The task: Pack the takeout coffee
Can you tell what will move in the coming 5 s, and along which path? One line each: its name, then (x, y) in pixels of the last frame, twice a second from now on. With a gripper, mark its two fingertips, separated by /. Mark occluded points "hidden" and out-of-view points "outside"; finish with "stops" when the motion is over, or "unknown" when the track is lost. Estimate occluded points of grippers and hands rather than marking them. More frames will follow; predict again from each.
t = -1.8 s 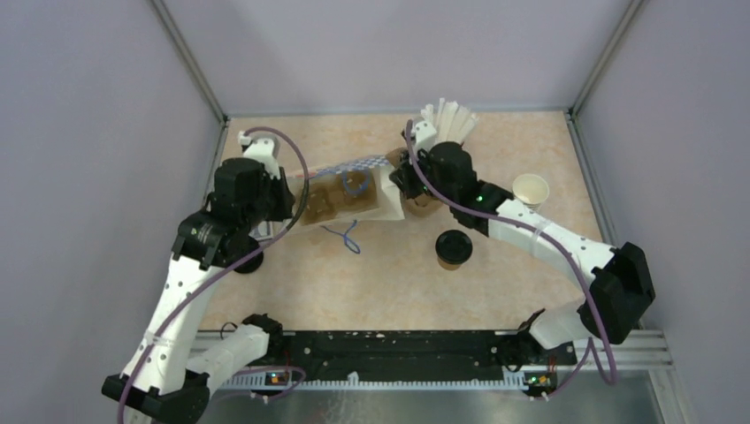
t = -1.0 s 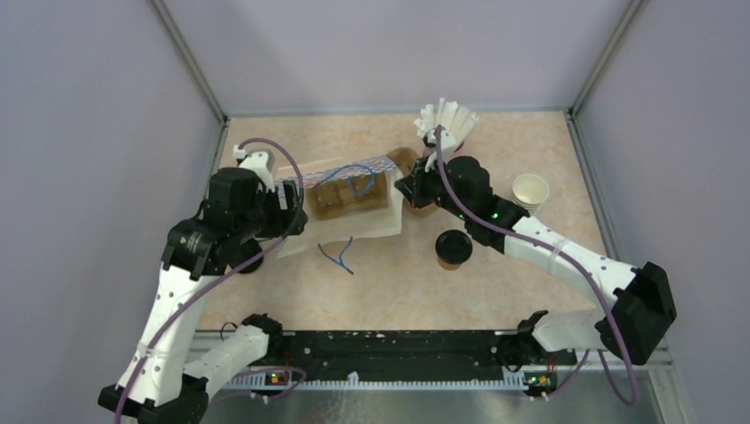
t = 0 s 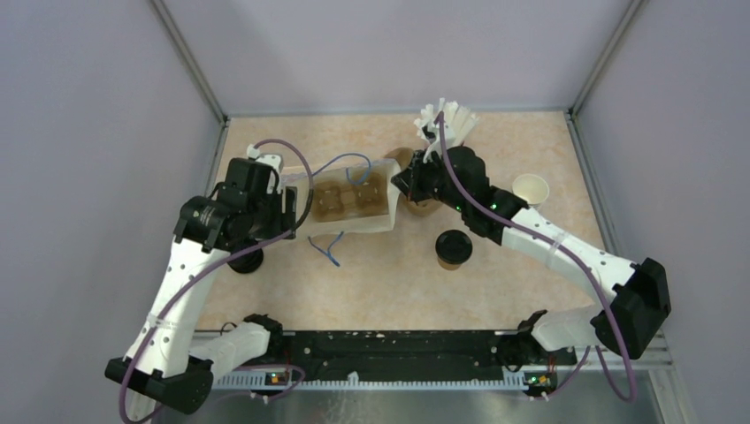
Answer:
robot's left gripper: (263, 227)/(293, 229) (264, 215)/(287, 217) (279, 213)/(279, 213) stops
robot's right gripper: (392, 179)/(392, 179) (393, 180)/(393, 179) (390, 184)/(401, 181) (420, 188)/(450, 189) (438, 216)/(473, 225) (434, 231)/(470, 235) (436, 239)/(472, 240) (438, 240)/(472, 241) (440, 241)/(474, 241) (434, 229)/(469, 229) (433, 232)/(467, 231)

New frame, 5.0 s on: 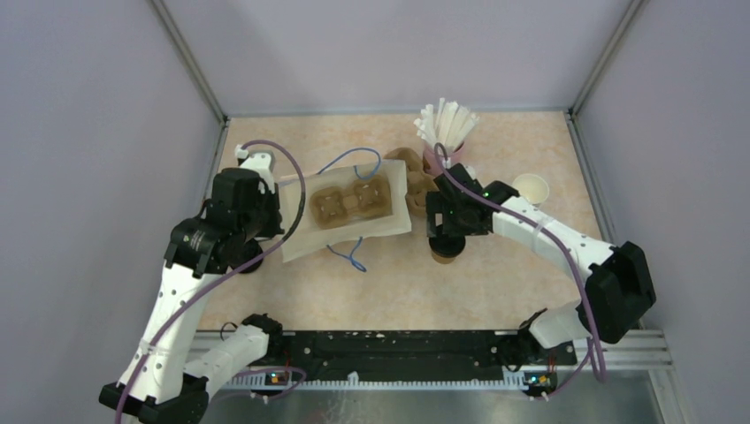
brown coffee cup with black lid: (446, 244) (446, 244) (446, 244) (448, 244) (449, 244) (444, 176) (383, 165) (343, 200) (346, 205) (349, 209) (354, 212)
robot's left gripper: (280, 217)/(280, 217) (279, 219)/(279, 219) (279, 219)/(279, 219) (278, 218)/(278, 218) (278, 216)/(278, 216) (284, 217)/(284, 217) (288, 217)/(288, 217) (289, 211)/(289, 211) (295, 212)/(295, 212) (296, 215)/(296, 215) (296, 219)/(296, 219)
robot's right gripper: (432, 233)/(466, 232) (431, 236)/(464, 234) (432, 236)/(462, 234) (433, 237)/(466, 234) (435, 237)/(465, 234) (440, 171)/(471, 168) (371, 186)/(393, 158) (348, 216)/(356, 179) (352, 230)/(348, 196) (358, 230)/(353, 199) (373, 227)/(369, 198)

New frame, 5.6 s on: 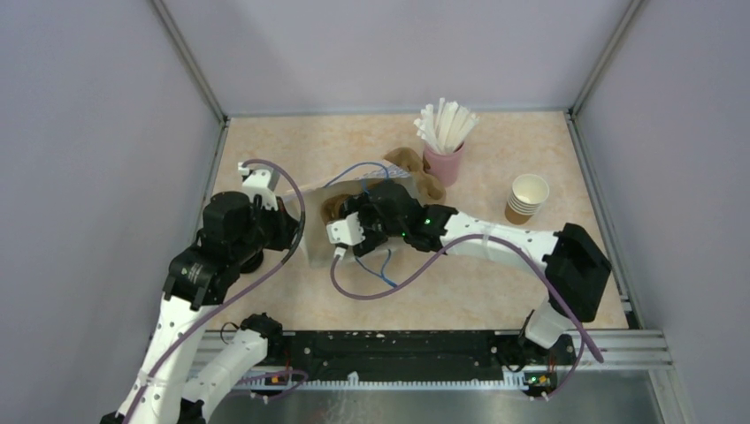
brown coffee cup with black lid: (348, 211) (345, 215) (341, 215) (338, 212) (335, 212) (332, 211) (330, 209) (332, 209) (335, 211) stops
robot's right gripper: (359, 228)/(353, 201) (353, 233)/(343, 207) (349, 235)/(336, 211) (349, 227)/(337, 202) (349, 230)/(335, 207) (343, 230)/(330, 206) (339, 225)/(326, 202) (340, 226)/(329, 200) (344, 231)/(335, 202) (346, 230)/(339, 197) (347, 229)/(343, 197)

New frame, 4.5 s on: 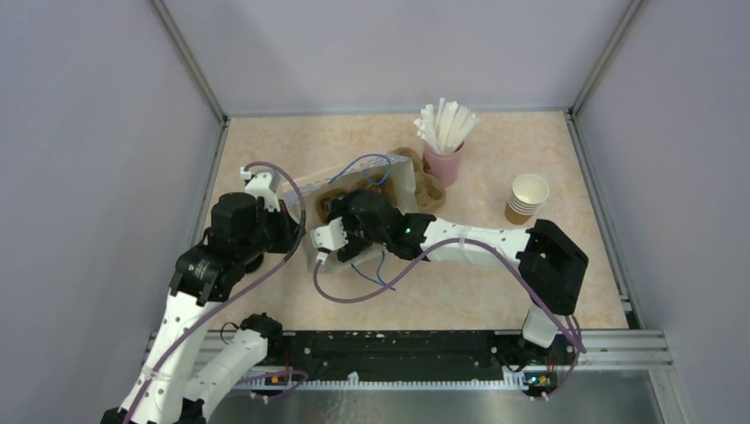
paper bag with blue handles: (354, 211) (354, 211) (358, 200) (355, 191) (349, 184) (344, 184) (340, 182) (336, 183) stops
robot's left gripper: (304, 230)/(304, 230) (305, 228)/(305, 228) (310, 219)/(310, 219) (311, 214)/(311, 214) (303, 202)/(303, 202) (302, 200)/(302, 200) (293, 192)/(293, 192) (293, 192)/(293, 192) (287, 188)/(293, 186) (277, 179)/(291, 175) (257, 153)/(293, 143)
robot's right gripper: (346, 230)/(339, 197) (347, 229)/(343, 197) (342, 185)/(358, 149) (369, 166)/(397, 149) (380, 162)/(402, 155) (391, 170)/(401, 166) (393, 170)/(394, 170) (392, 179)/(393, 179) (389, 181)/(394, 180) (387, 174)/(397, 171) (378, 149)/(415, 140)

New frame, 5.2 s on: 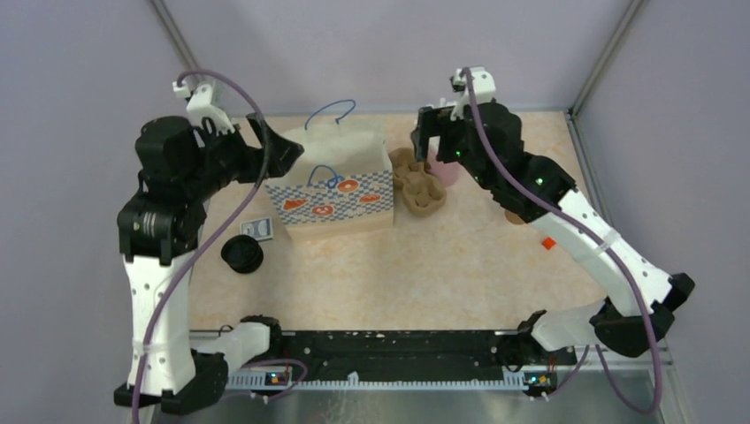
white wrapped straw: (442, 136) (442, 136) (442, 136) hidden (442, 136) (442, 136) hidden hidden (441, 135) (461, 77) (400, 107)
robot's left gripper: (266, 151)/(300, 146) (275, 166)/(306, 167) (278, 167)/(308, 168) (277, 167)/(307, 167) (278, 166)/(308, 166) (277, 166)/(307, 166) (277, 168)/(307, 168) (278, 168)/(308, 168) (276, 168)/(307, 168) (273, 169)/(305, 168) (270, 166)/(302, 164)
robot's right gripper: (413, 133)/(452, 126) (447, 139)/(465, 131) (427, 136)/(437, 127) (430, 147)/(439, 138) (435, 141)/(435, 141) (431, 124)/(436, 119) (429, 144)/(437, 135) (433, 142)/(435, 141) (436, 133)/(437, 133) (471, 63)/(472, 63) (437, 73)/(437, 72)

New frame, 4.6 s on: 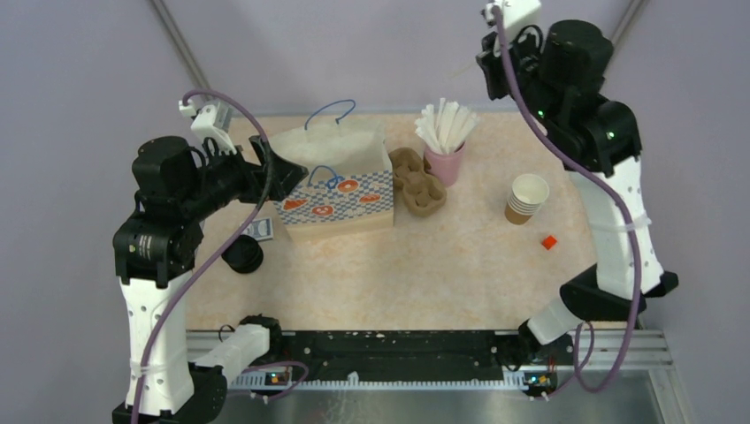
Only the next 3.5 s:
white wrapped straw: (464, 68) (390, 114) (331, 149) (326, 155) (330, 155) (330, 151) hidden hidden
robot's left gripper: (273, 169)/(304, 168) (269, 165)/(302, 163) (264, 166)/(297, 163) (263, 167)/(297, 165) (263, 168)/(297, 165) (265, 171)/(298, 167) (262, 163)/(296, 157) (258, 160)/(292, 160)
robot's right gripper: (476, 56)/(477, 56) (423, 83)/(423, 82) (353, 140)/(353, 139) (350, 136)/(350, 135) (363, 141)/(363, 141) (344, 135)/(354, 130) (366, 132)/(396, 127) (432, 146)/(465, 145)

